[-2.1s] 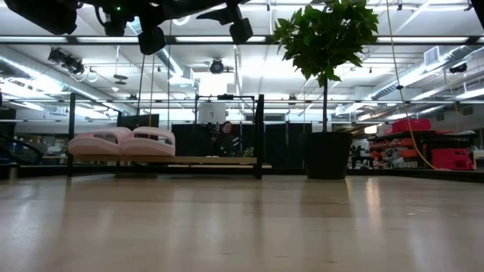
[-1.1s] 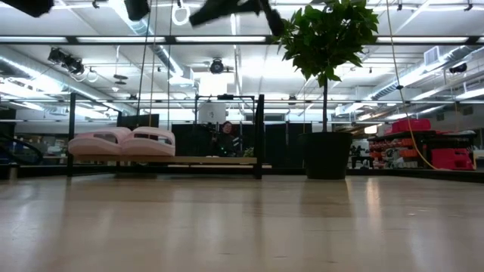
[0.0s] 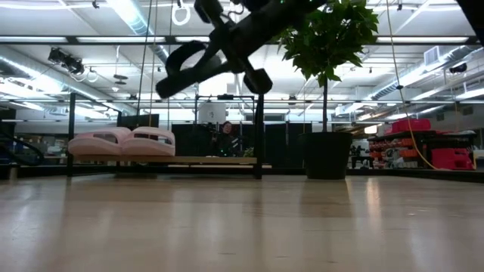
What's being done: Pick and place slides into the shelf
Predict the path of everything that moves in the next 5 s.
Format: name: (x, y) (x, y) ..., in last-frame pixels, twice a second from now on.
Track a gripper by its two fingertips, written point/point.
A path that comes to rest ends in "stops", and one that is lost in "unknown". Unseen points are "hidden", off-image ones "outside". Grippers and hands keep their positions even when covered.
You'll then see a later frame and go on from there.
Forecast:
black slide sandal: (194, 70) (203, 98) (206, 103) (199, 117) (188, 111) (194, 111) (197, 109) (195, 112) (196, 126) stops
robot's right gripper: (192, 71)/(197, 78) (199, 102)/(204, 107) (203, 105)/(208, 109) (196, 123)/(201, 127) (180, 120)/(186, 124) (197, 111)/(203, 114) (197, 112)/(202, 115) (191, 107)/(196, 110) (194, 122)/(199, 125) (197, 127)/(202, 131) (192, 124)/(198, 129)

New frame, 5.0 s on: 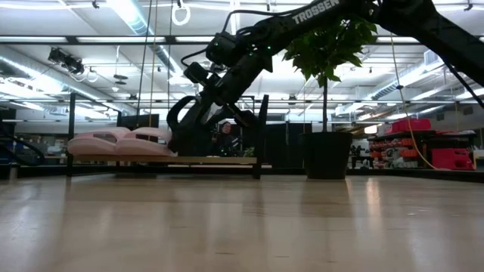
robot's right gripper: (192, 124)/(198, 129) (193, 126)/(199, 131) (192, 126)/(201, 132) (193, 126)/(202, 133) (190, 126)/(203, 135) (191, 126)/(202, 135) (194, 129)/(206, 136) stops

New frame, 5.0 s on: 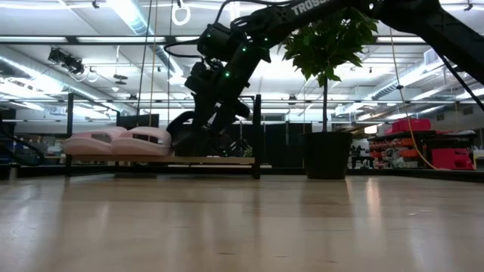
robot's right gripper: (192, 131)/(208, 136) (196, 133)/(210, 133) (207, 139)/(216, 137) (206, 138)/(209, 131) (180, 124)/(188, 124) (110, 60)/(135, 91) (88, 27)/(123, 73) outside outside outside outside/(83, 0)

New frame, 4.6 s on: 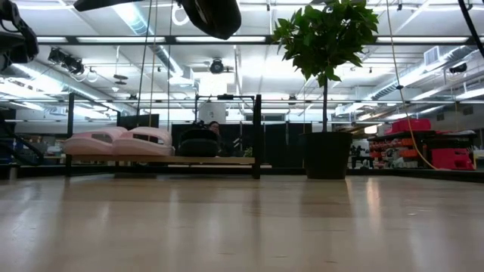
black slide sandal: hidden hidden hidden hidden hidden (2, 3) (14, 26) (42, 57) (108, 67) (197, 66) (214, 66)
robot's left gripper: outside outside outside outside outside outside outside outside (99, 36)/(99, 35) (175, 29)/(175, 28) (200, 33)/(200, 32)
robot's right gripper: outside/(83, 1) outside/(83, 0) outside outside outside outside outside outside outside outside outside

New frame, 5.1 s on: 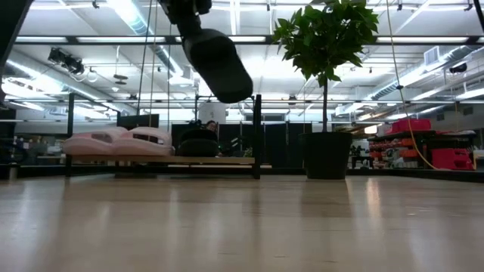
black slide sandal: (218, 66) (214, 75) (218, 54) (225, 35) (232, 15) (237, 6) (239, 18) (237, 42) (224, 82) (225, 112) (232, 125)
robot's left gripper: (200, 35)/(200, 35) (198, 46)/(198, 46) (199, 36)/(199, 36) (202, 25)/(202, 24) (207, 1)/(207, 0) outside (207, 19)/(206, 10) (199, 21)/(199, 13) outside outside outside
robot's right gripper: outside (233, 18)/(240, 19) (256, 44)/(246, 35) (257, 32)/(248, 19) (275, 7)/outside (273, 3)/outside outside (244, 12)/(245, 11) (213, 49)/(216, 49) (217, 94)/(220, 93) (230, 103)/(232, 101)

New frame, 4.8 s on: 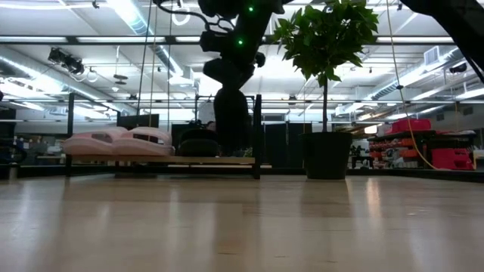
black slide sandal: (231, 122) (233, 129) (235, 136) (237, 140) (237, 141) (232, 141) stops
robot's right gripper: (226, 99)/(228, 97) (232, 112)/(234, 110) (231, 133)/(233, 132) (229, 140)/(231, 139) (227, 141)/(228, 140) (220, 138)/(222, 138) (220, 139)/(222, 138) (217, 140)/(224, 140) (218, 141)/(226, 139) (219, 127)/(227, 127) (222, 86)/(228, 89)

